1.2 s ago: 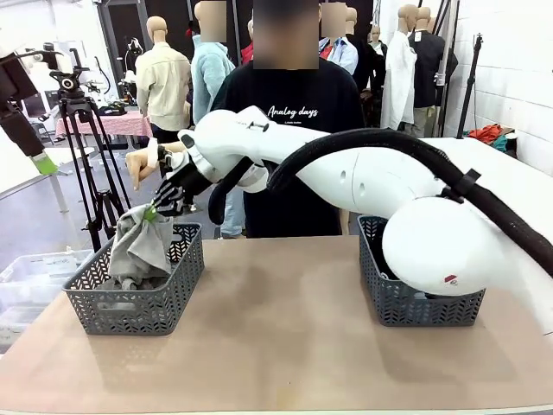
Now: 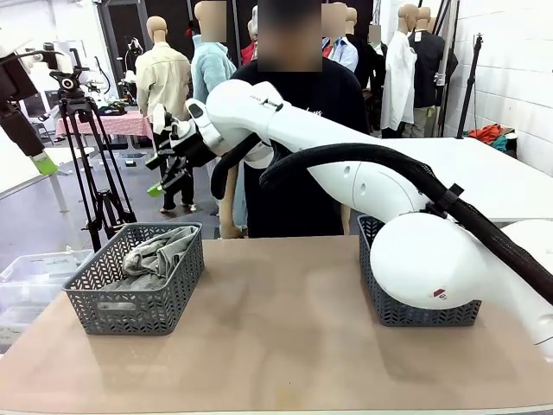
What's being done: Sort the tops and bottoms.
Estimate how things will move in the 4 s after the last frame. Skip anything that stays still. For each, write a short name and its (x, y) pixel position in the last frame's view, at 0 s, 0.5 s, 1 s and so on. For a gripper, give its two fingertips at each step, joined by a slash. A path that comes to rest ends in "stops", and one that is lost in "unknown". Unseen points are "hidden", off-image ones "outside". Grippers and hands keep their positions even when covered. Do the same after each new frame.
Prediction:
robot's right gripper: (153, 166)/(153, 190) (154, 168)/(154, 192) (154, 168)/(154, 192) (154, 168)/(154, 192) (154, 168)/(154, 192) (155, 162)/(154, 186) (193, 86)/(182, 109) (217, 20)/(197, 44) (221, 11)/(198, 36)

